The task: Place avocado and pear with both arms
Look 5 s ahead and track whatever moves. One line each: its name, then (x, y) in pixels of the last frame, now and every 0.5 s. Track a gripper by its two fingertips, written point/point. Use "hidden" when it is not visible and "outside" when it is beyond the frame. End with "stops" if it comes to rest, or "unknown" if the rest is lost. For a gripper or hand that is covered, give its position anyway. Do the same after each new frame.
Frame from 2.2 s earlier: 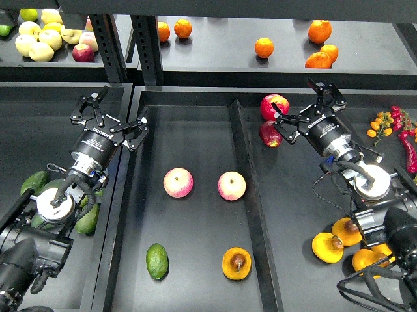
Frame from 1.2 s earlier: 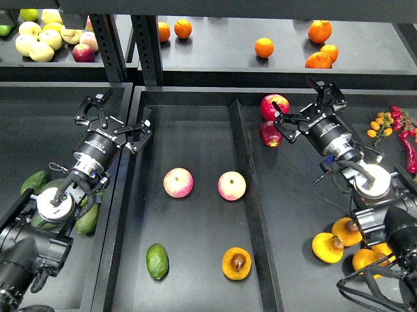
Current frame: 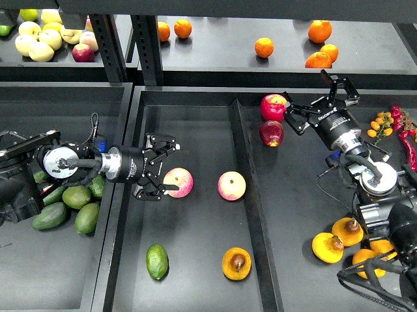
green avocado: (157, 261) (157, 261) (157, 261) (157, 261) (157, 261) (157, 260) (156, 256) (137, 211) (109, 185) (87, 201) (68, 216)
left gripper: (180, 149)/(179, 189) (185, 203)/(162, 231) (175, 238)/(147, 259) (173, 253)/(145, 275) (175, 258)/(147, 280) (174, 258)/(148, 277) (171, 255)/(152, 264) (151, 208)/(135, 219) (124, 181)/(109, 195) (107, 192)/(85, 212) (92, 197)/(66, 223)

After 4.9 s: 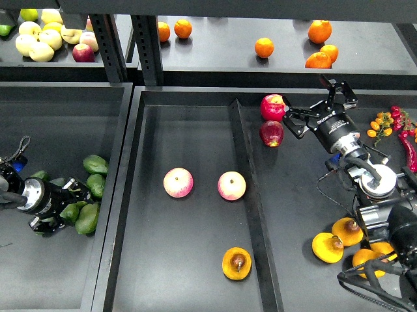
green avocado: (68, 214) (64, 228) stops
left gripper: (92, 201)/(65, 226) (95, 175)/(72, 209) (145, 114)/(152, 151) (110, 73)/(147, 97) (87, 73)/(128, 94) (70, 72)/(114, 90) (69, 73)/(114, 91) (70, 75)/(114, 92) (74, 77)/(117, 94) (76, 76)/(119, 94) (78, 75)/(121, 94)
right gripper: (283, 97)/(321, 75) (283, 97)/(321, 75) (281, 96)/(319, 74) (281, 96)/(319, 73) (275, 103)/(311, 78) (270, 113)/(295, 83) (267, 135)/(275, 108) (256, 168)/(275, 201) (246, 216)/(271, 245) (233, 243)/(259, 272) (229, 249)/(253, 278)

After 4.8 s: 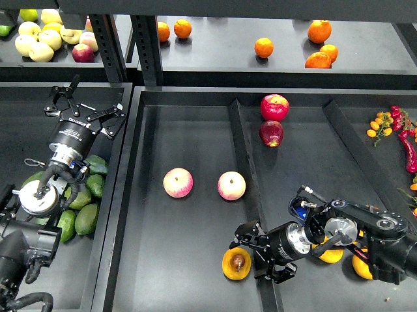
yellow pear: (237, 263) (237, 263) (237, 263) (235, 263) (231, 243) (239, 216) (283, 231) (291, 233) stops
left gripper: (78, 75)/(121, 94) (79, 75)/(122, 94) (79, 75)/(122, 94) (80, 75)/(123, 94) (80, 76)/(123, 95) (80, 76)/(123, 95) (80, 74)/(123, 93) (80, 74)/(123, 92) (81, 74)/(124, 93) (82, 73)/(124, 92) (87, 72)/(129, 92)
right gripper: (229, 248)/(255, 278) (228, 252)/(250, 279) (227, 256)/(243, 276) (229, 258)/(239, 272) (228, 239)/(235, 252) (238, 212)/(244, 224) (280, 225)/(286, 238) (287, 225)/(295, 247) (291, 177)/(295, 215) (291, 125)/(282, 164) (279, 104)/(303, 98)

